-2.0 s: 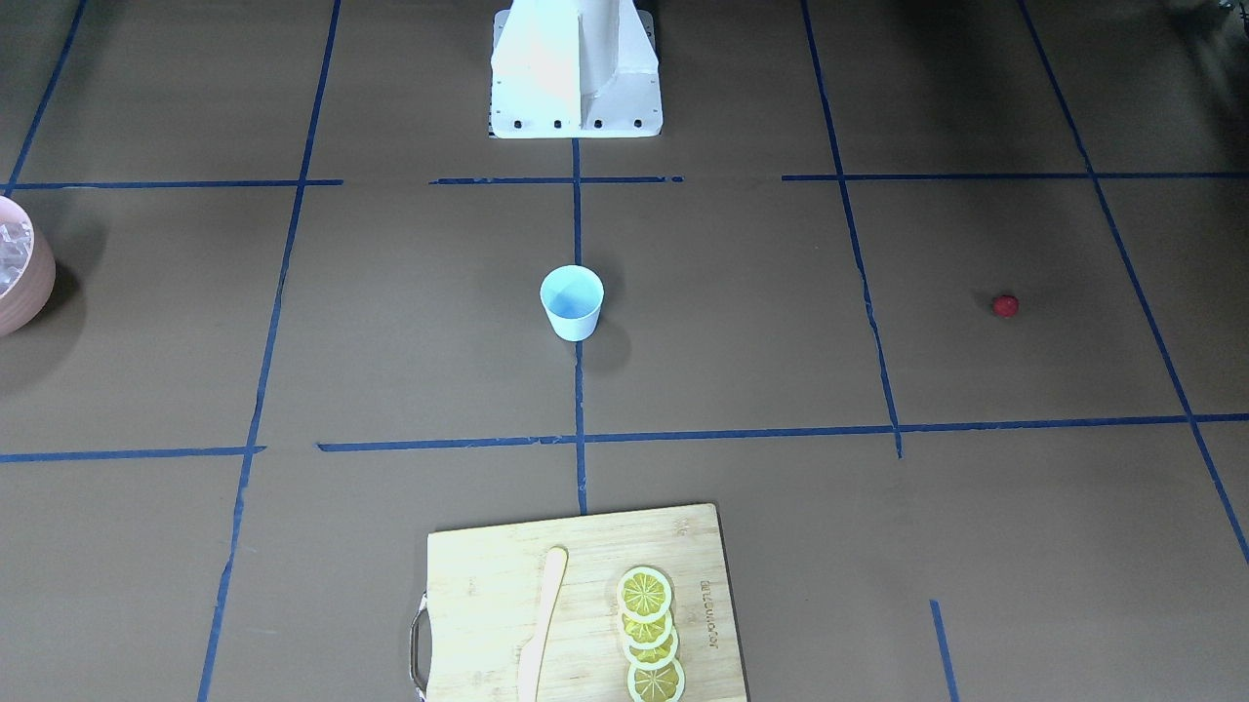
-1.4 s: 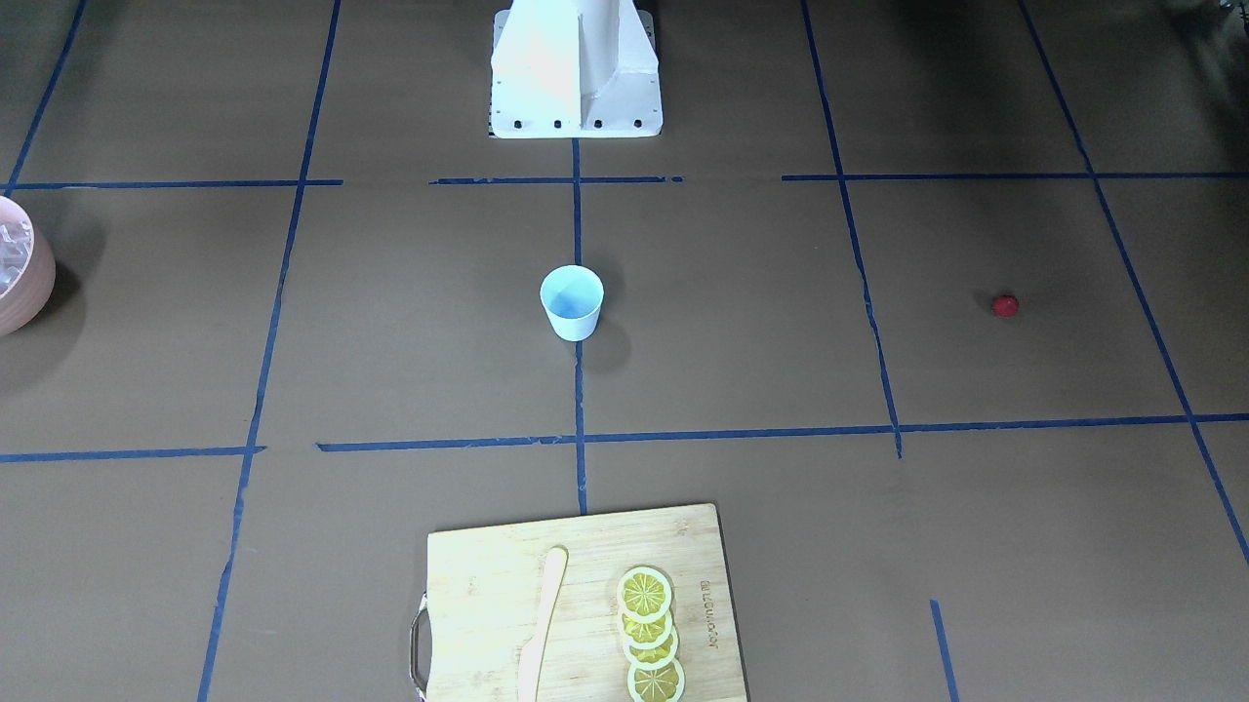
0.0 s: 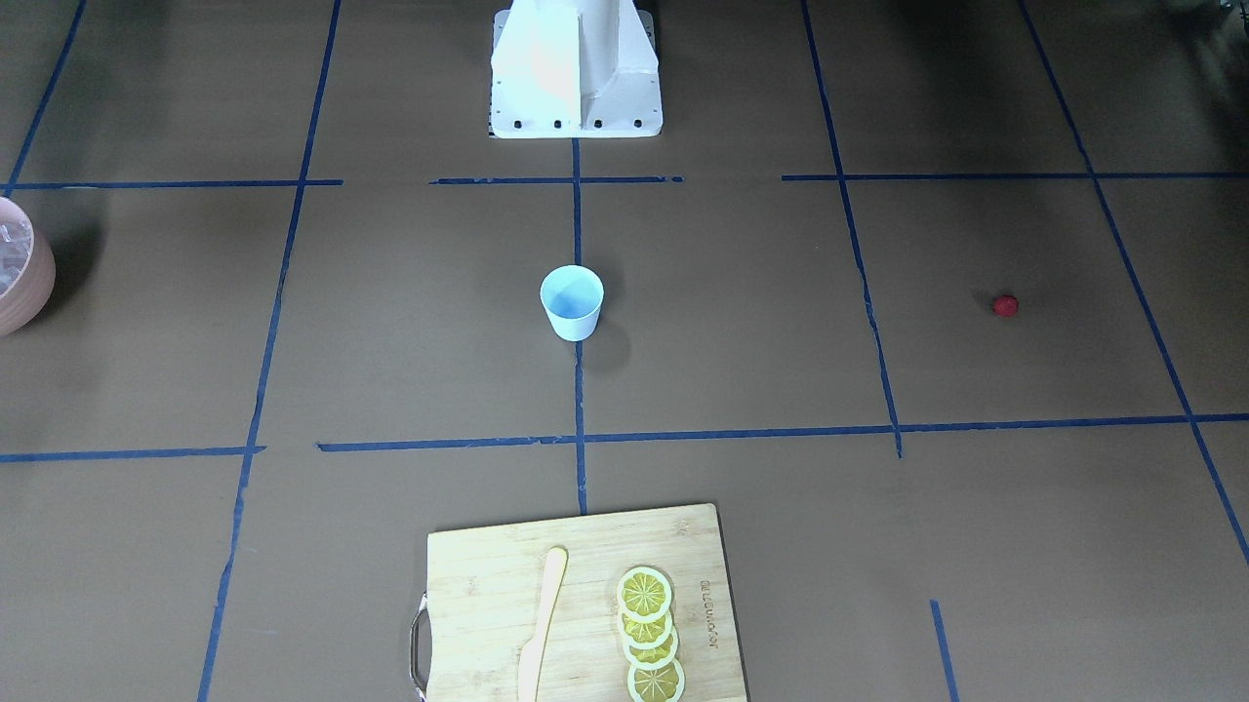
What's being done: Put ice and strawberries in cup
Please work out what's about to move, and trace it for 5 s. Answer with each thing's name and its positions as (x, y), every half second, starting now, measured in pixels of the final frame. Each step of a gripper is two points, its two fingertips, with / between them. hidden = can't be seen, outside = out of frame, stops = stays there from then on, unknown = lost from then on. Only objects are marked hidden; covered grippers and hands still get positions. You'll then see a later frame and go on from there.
robot's right gripper: outside outside outside outside outside outside outside outside outside (221, 308)/(201, 313) (484, 299)/(466, 301)

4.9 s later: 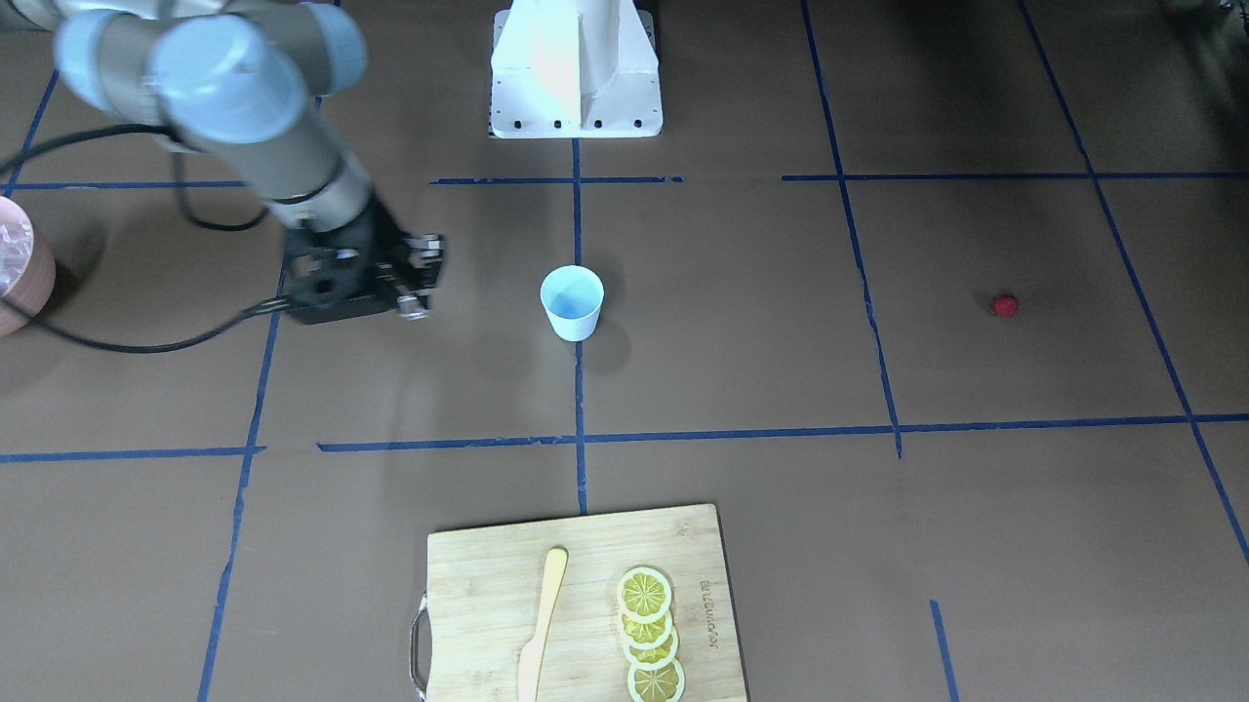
clear ice cube: (412, 306) (547, 282) (568, 281) (570, 283) (572, 285) hidden hidden hidden hidden hidden hidden
robot's right gripper: (425, 306)/(407, 309) (573, 284)/(556, 286) (591, 279)/(574, 281) (583, 283)/(566, 285) (598, 281)/(545, 287) (605, 276)/(533, 283) (561, 271)/(481, 273) (368, 273)/(277, 282) (155, 259)/(53, 275) (4, 248)/outside outside

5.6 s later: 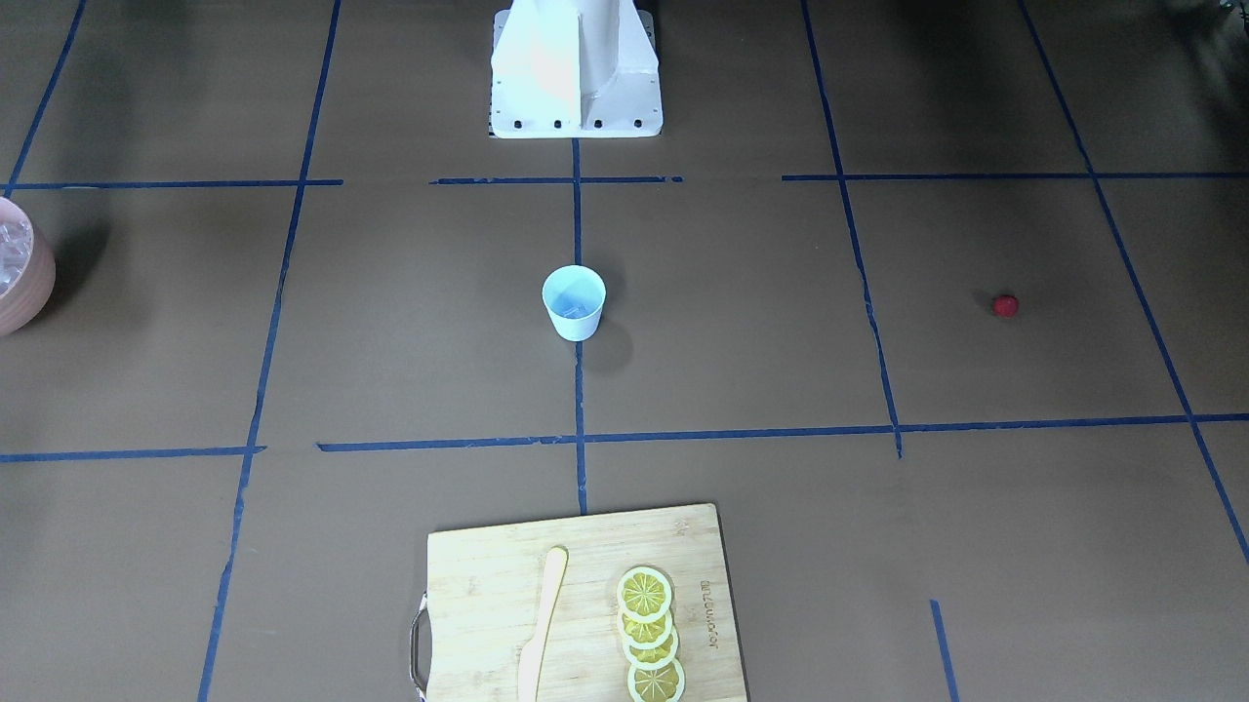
robot's right gripper: outside outside outside outside outside outside outside outside outside outside (88, 280)/(67, 288)

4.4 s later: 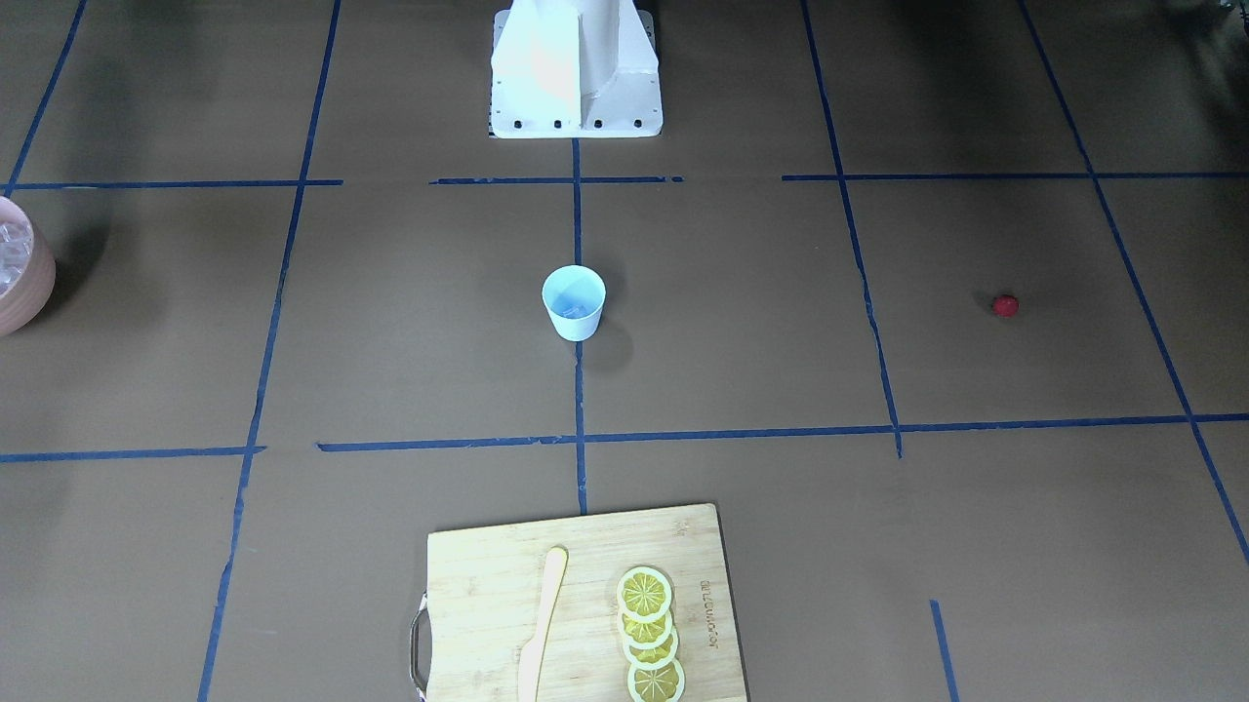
clear ice cube: hidden (72, 291) (237, 293) (429, 295) (524, 294) (546, 290) (568, 287) (576, 302) stops
robot's right gripper: outside (55, 278)/(33, 286) (321, 276)/(301, 280) (489, 286)/(471, 288) (548, 290)/(530, 291) (574, 285)/(557, 287) (579, 282)/(562, 284) (589, 280)/(555, 283) (600, 276)/(545, 282) (613, 272)/(540, 277) (570, 278)/(493, 281)

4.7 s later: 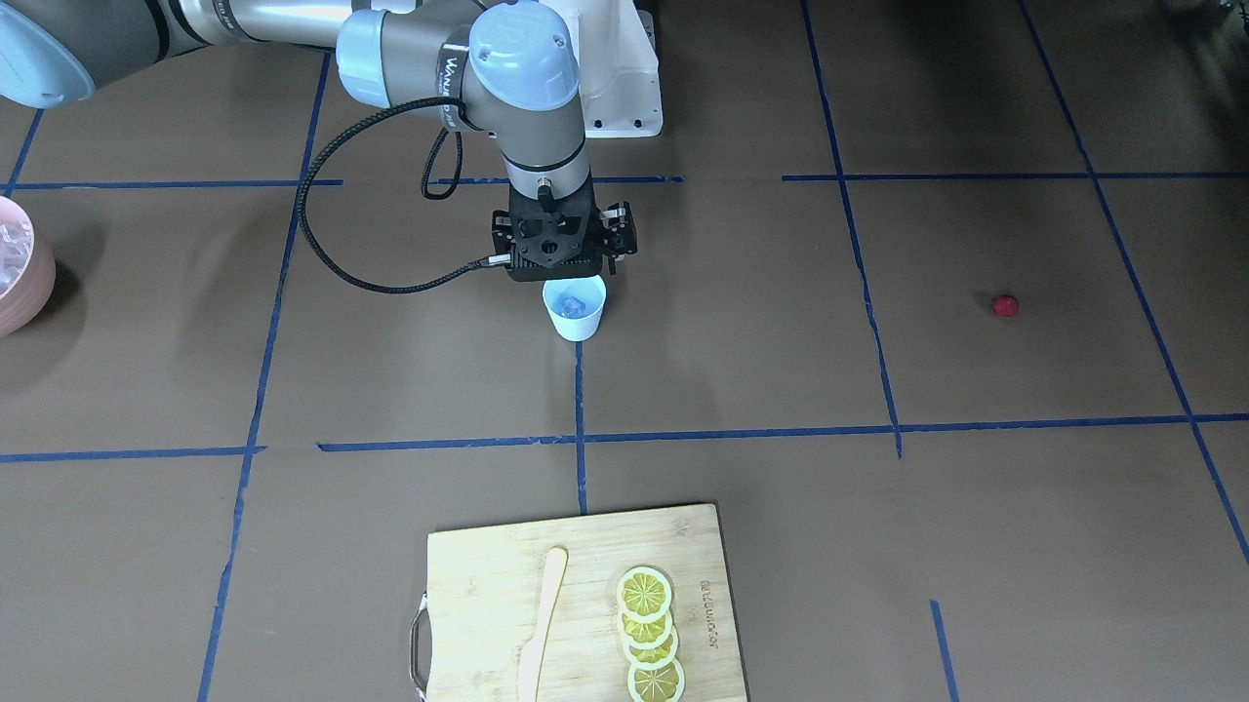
robot's right gripper: (610, 274)/(536, 279) (488, 267)/(408, 275) (225, 232)/(136, 252) (27, 196)/outside outside outside outside outside stops

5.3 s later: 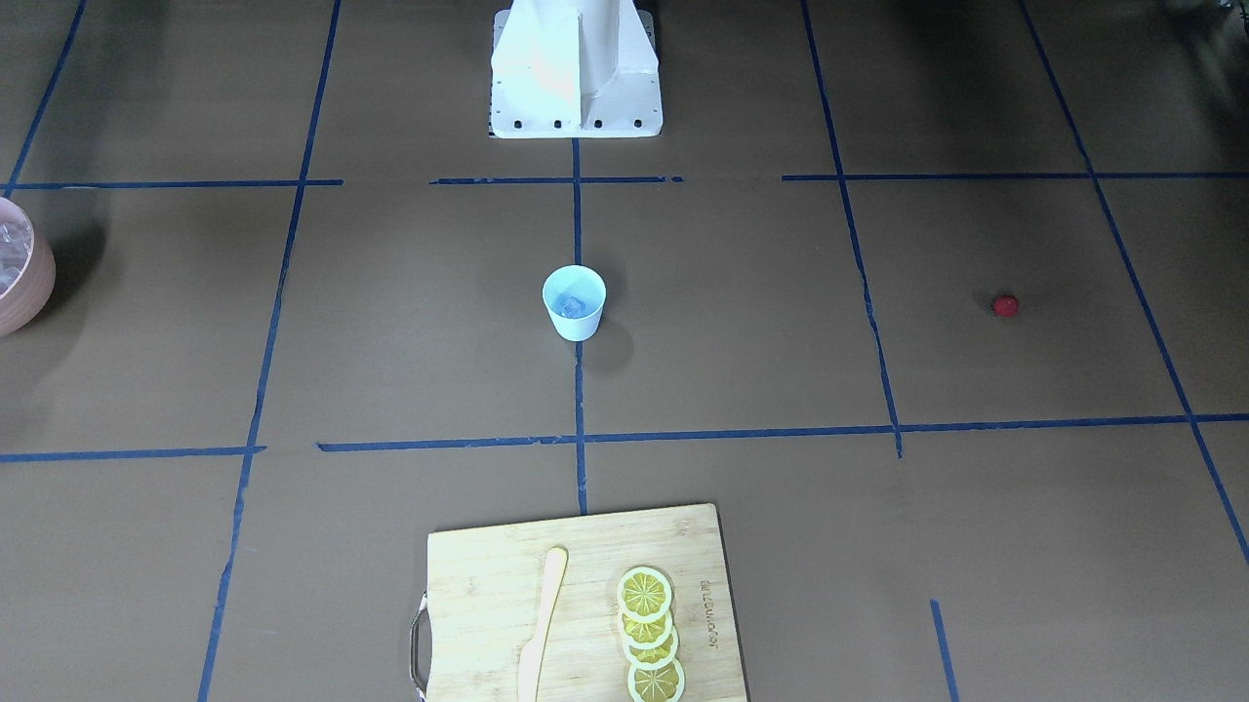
clear ice cube: hidden hidden hidden hidden hidden (74, 298) (199, 303) (417, 311) (507, 305) (566, 298) (570, 296)
robot's right gripper: outside outside outside outside outside (33, 279)/(14, 287) (260, 316)/(241, 322) (477, 315)/(459, 318) (566, 312)/(549, 313) (579, 303)/(562, 304) (583, 300)/(566, 301)

